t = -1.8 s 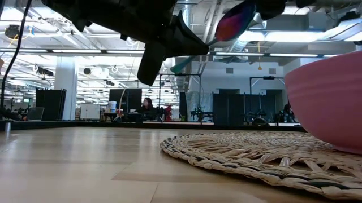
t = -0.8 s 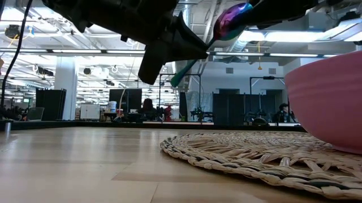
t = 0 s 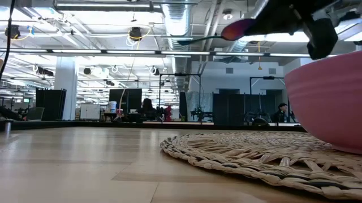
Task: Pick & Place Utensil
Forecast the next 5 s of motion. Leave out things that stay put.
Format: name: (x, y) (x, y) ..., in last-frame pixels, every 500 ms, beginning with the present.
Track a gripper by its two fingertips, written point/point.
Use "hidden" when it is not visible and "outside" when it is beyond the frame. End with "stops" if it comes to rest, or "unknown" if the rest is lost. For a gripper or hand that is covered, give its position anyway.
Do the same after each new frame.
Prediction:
iridescent metal spoon: (219, 34) (213, 15) (210, 15) (208, 15) (206, 15) (203, 17) (200, 20) (201, 24) (223, 33) (259, 44) (270, 58)
robot's left gripper: outside (169, 16)/(173, 9) (176, 17)/(179, 9) (178, 15)/(180, 10) (180, 15)/(181, 10) (180, 17)/(181, 13) (181, 9)/(182, 9) (182, 10)/(182, 9) (195, 1)/outside outside (242, 15)/(242, 15)
robot's right gripper: (245, 32)/(245, 32) (240, 18)/(240, 18) (235, 17)/(235, 17) (235, 16)/(235, 16) (233, 19)/(233, 19) (231, 24)/(231, 24) (232, 29)/(230, 22) (250, 20)/(248, 15) (277, 40)/(274, 35) (274, 41)/(271, 37) (272, 43)/(270, 38)

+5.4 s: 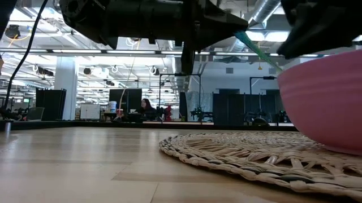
iridescent metal spoon: (278, 69) (282, 76) (285, 83) stops
robot's left gripper: (245, 26)/(245, 24) (244, 28)/(245, 25) (244, 30)/(245, 26) (231, 27)/(231, 25) outside outside (82, 41)/(77, 32) outside outside outside outside
robot's right gripper: (281, 56)/(276, 54) (320, 63)/(319, 63) (323, 63)/(323, 63) (278, 45)/(278, 45) (232, 7)/(231, 8) (231, 8)/(228, 11) stops

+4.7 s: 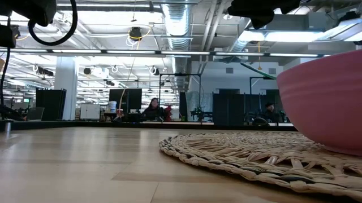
yellow ribbed cup: hidden hidden hidden hidden (162, 50) (194, 65) (217, 82) (219, 93) (223, 103) (227, 104) (227, 104)
robot's left gripper: outside outside outside outside outside (173, 50)/(173, 50) (197, 82)/(197, 82) (192, 93)/(191, 93) (208, 85)/(204, 87) (227, 52)/(217, 55) outside
robot's right gripper: (231, 8)/(228, 12) (231, 8)/(228, 12) (233, 13)/(230, 17) (233, 14)/(230, 17) (236, 14)/(233, 18) (280, 7)/(276, 11) (285, 21)/(280, 23) (284, 27)/(279, 29) (284, 27)/(279, 29) (282, 28)/(277, 30) (280, 69)/(278, 69)

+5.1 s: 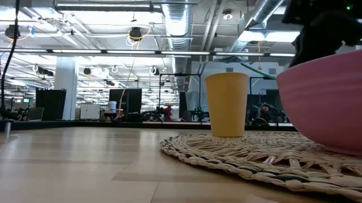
pink straw: hidden hidden hidden hidden hidden hidden (265, 72) (253, 44) (222, 34) (217, 37) (212, 52)
robot's left gripper: outside outside outside outside outside outside outside outside (129, 25)/(123, 23) (128, 30)/(122, 27) (130, 28)/(124, 26)
robot's right gripper: (285, 76)/(284, 76) (289, 94)/(288, 94) (278, 115)/(279, 115) (277, 130)/(276, 129) (274, 137)/(271, 134) (273, 136)/(273, 136) (267, 101)/(267, 101) outside outside outside (207, 21)/(206, 24)

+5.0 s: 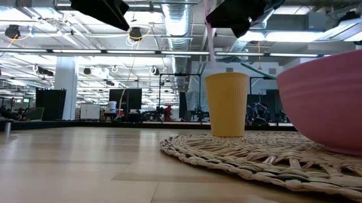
pink straw: (212, 52) (213, 56) (216, 58) (223, 58) (226, 59) stops
robot's left gripper: (130, 28)/(124, 26) (132, 26)/(126, 23) (129, 18)/(122, 14) (129, 13)/(121, 9) (134, 4)/outside (103, 2)/outside (98, 19)/(94, 14) (101, 33)/(99, 28) (102, 39)/(100, 34) stops
robot's right gripper: (207, 21)/(206, 24) (207, 14)/(206, 22) outside/(214, 5) outside outside outside/(272, 8) (292, 13)/(284, 25) (286, 34)/(281, 44) (287, 48)/(281, 56) (287, 57)/(282, 64) (289, 50)/(283, 59)

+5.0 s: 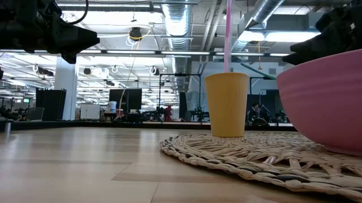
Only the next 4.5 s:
robot's left gripper: (102, 39)/(100, 35) (102, 39)/(100, 35) (103, 43)/(101, 39) (105, 55)/(103, 52) (105, 69)/(103, 67) (105, 75)/(103, 74) stops

